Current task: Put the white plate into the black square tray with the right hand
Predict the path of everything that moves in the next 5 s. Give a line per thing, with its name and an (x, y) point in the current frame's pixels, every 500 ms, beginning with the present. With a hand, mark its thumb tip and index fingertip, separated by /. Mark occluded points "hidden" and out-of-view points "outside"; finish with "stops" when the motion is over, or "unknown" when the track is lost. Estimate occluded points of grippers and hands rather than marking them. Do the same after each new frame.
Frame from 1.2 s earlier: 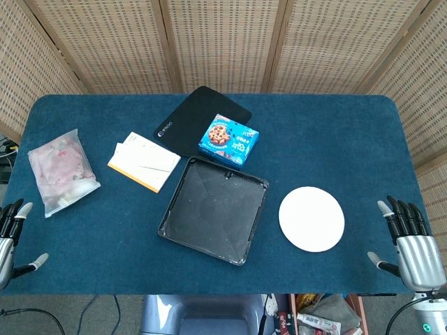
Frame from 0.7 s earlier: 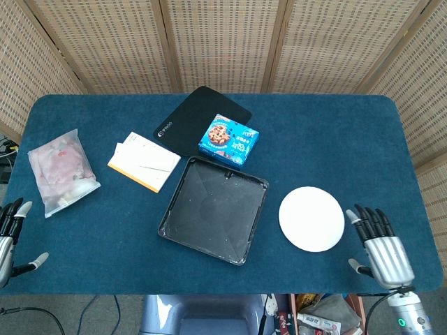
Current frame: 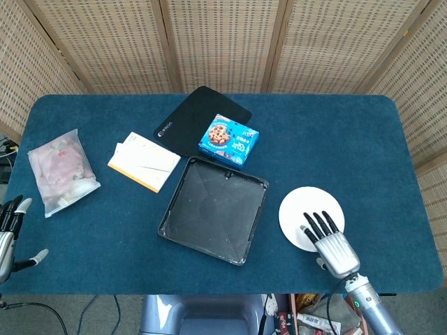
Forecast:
white round plate: (312, 219) (312, 219) (311, 211) (312, 200) (313, 191) (301, 186) (238, 184) (206, 194) (202, 201) (207, 204) (211, 205)
left hand: (47, 251)/(31, 199) (49, 250)/(33, 198) (50, 250)/(35, 199) (50, 249)/(34, 198) (49, 248)/(34, 198) (50, 248)/(34, 197) (49, 245)/(34, 194) (48, 242)/(33, 191) stops
right hand: (318, 259)/(302, 227) (312, 251)/(296, 222) (309, 237)/(298, 218) (309, 223)/(302, 208) (311, 211)/(307, 198) (305, 203)/(302, 191) (247, 196)/(243, 185) (214, 203)/(206, 192) (210, 207)/(196, 195) (246, 204)/(225, 188) (301, 200)/(276, 178)

